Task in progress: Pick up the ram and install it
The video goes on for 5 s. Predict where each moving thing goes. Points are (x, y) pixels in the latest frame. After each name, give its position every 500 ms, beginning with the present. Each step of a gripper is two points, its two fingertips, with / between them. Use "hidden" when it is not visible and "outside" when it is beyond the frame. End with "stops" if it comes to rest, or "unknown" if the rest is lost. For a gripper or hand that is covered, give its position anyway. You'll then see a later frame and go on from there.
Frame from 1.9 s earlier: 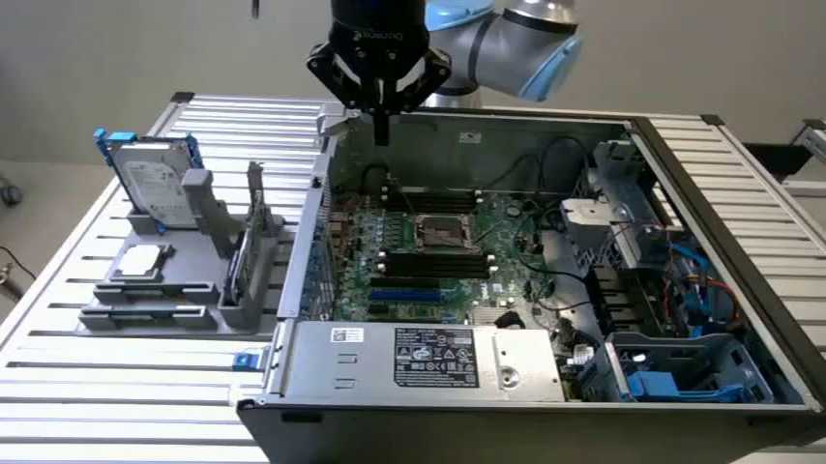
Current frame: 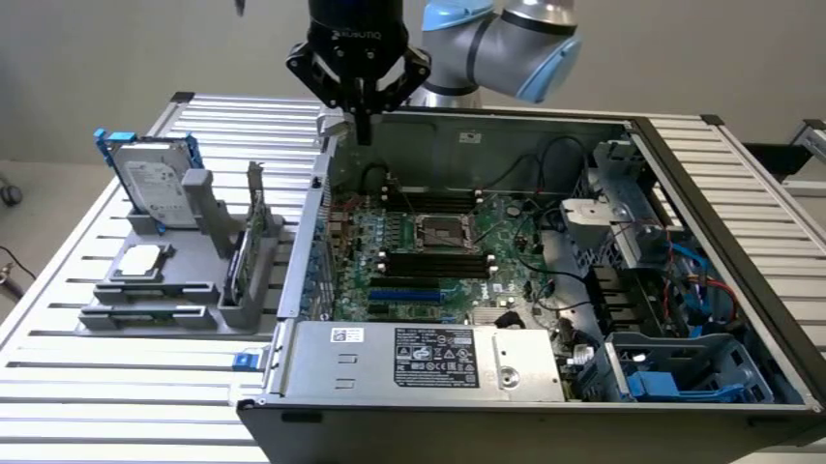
gripper: (368, 136)/(367, 136) (346, 136)/(345, 136) (324, 135)/(323, 135) (302, 136)/(301, 136) (280, 140)/(279, 140) (258, 143)/(257, 143) (236, 148)/(236, 148) (214, 153)/(214, 153) (192, 158)/(192, 158) (171, 163)/(170, 163) (151, 168)/(150, 168)

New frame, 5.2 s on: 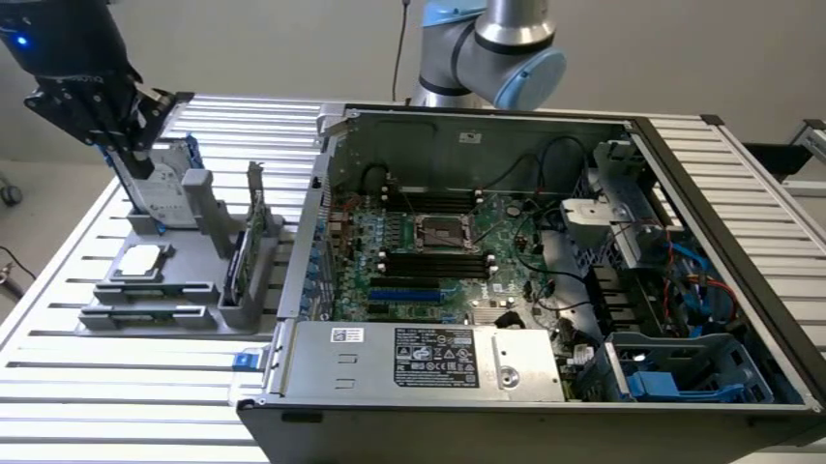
gripper: (145, 170)/(145, 170) (136, 178)/(135, 178) (127, 186)/(127, 186) (121, 194)/(121, 194) (120, 196)/(119, 196) (118, 197)/(118, 197) (116, 199)/(115, 199) (111, 202)/(110, 202) (101, 205)/(100, 205) stops

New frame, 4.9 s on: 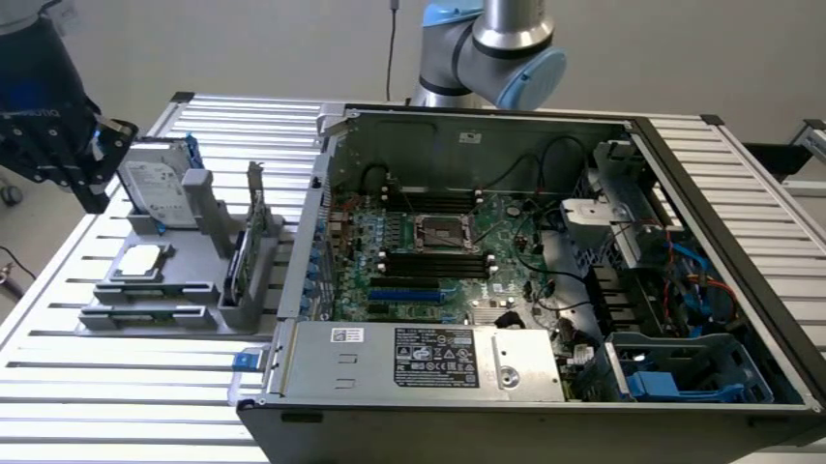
gripper: (98, 205)/(98, 205) (98, 205)/(98, 205) (96, 209)/(96, 209) (92, 226)/(92, 226) (96, 232)/(95, 232) (99, 236)/(98, 237) (101, 240)/(100, 240) (103, 243)/(102, 243) (104, 245)/(103, 245) stops

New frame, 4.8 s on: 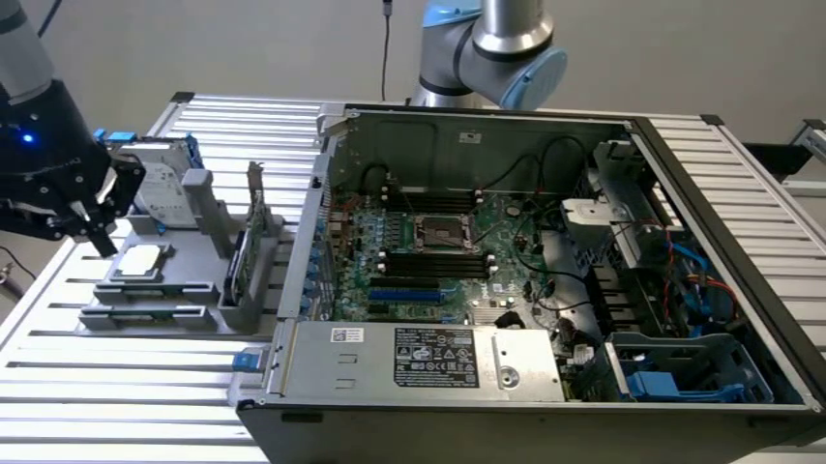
gripper: (106, 249)/(106, 249) (108, 251)/(107, 251) (110, 253)/(109, 253) (111, 255)/(111, 256) (113, 257)/(112, 258) (115, 259)/(114, 260) (116, 261)/(116, 261) (118, 262)/(117, 263) stops

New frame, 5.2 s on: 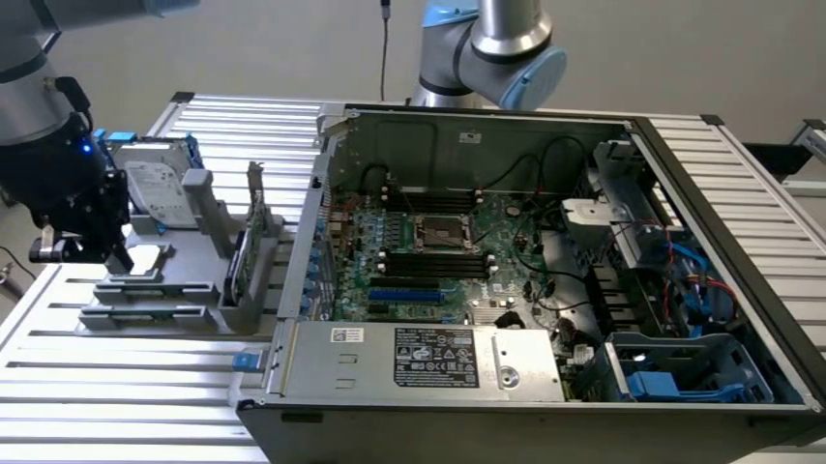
gripper: (122, 268)/(121, 268) (115, 270)/(112, 275) (113, 270)/(103, 289) (117, 275)/(105, 299) (126, 280)/(116, 304) (131, 286)/(122, 309) (133, 292)/(125, 315) (138, 298)/(131, 321) (142, 302)/(135, 325) stops

